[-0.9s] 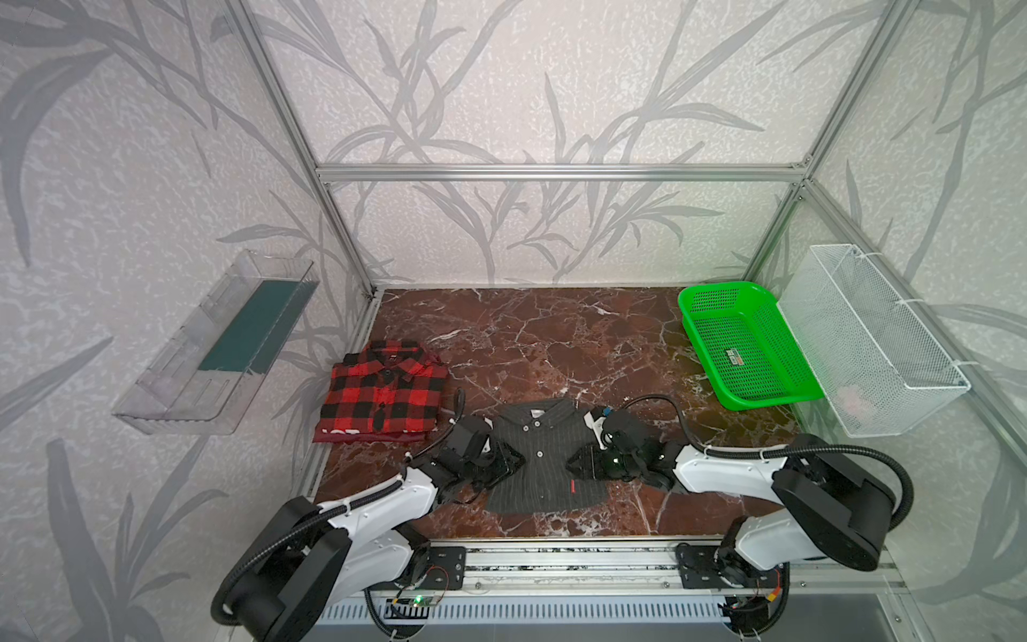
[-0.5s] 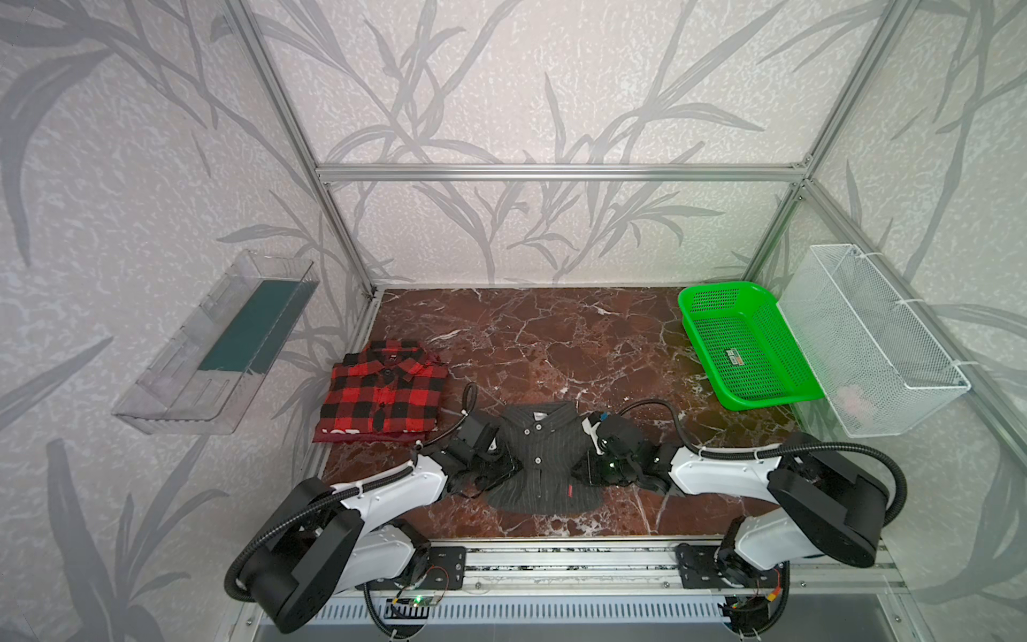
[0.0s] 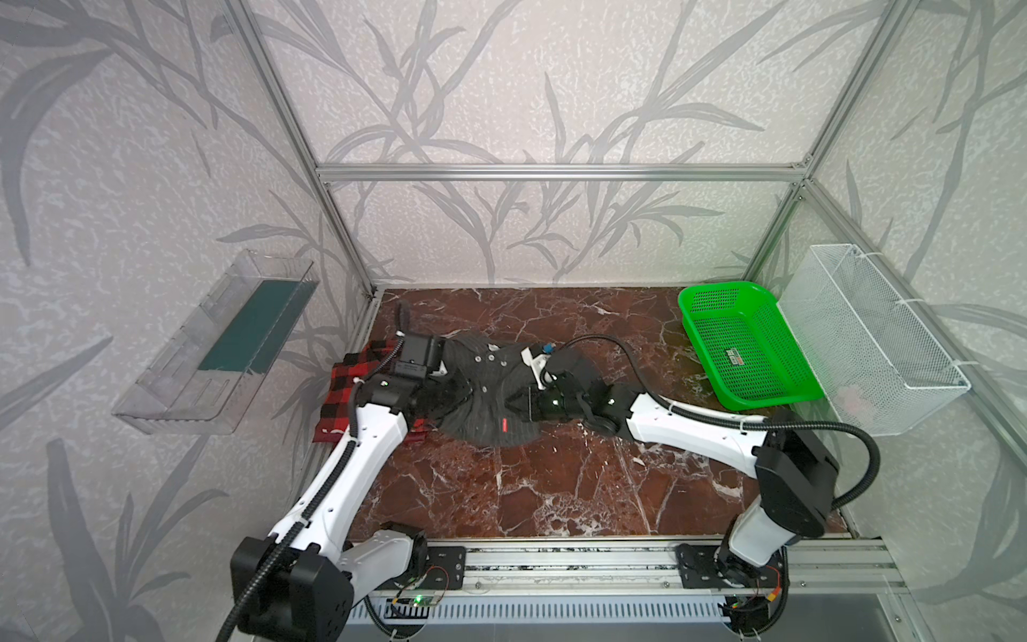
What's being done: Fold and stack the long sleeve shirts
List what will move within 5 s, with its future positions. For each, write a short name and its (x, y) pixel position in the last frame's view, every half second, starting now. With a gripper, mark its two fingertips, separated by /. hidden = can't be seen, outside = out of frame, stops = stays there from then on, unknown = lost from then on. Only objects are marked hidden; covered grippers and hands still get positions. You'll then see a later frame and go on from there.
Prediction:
dark grey folded shirt: (486, 390) (424, 374) (396, 377) (389, 384) stops
left gripper: (470, 388)/(465, 396) (399, 373)/(396, 381) (376, 371)/(372, 379) (372, 371)/(368, 380) (386, 359)/(378, 372) (400, 347)/(388, 363) (414, 352)/(398, 367) (420, 358)/(405, 373) (430, 380)/(411, 386) (436, 378)/(414, 381) (441, 375)/(418, 376)
right gripper: (505, 401)/(509, 408) (444, 377)/(447, 383) (412, 376)/(416, 382) (400, 383)/(404, 389) (404, 386)/(407, 394) (408, 389)/(411, 398) (418, 380)/(422, 393) (482, 332)/(493, 355) (635, 351)/(635, 376) (646, 363)/(645, 385) (657, 375)/(655, 393)

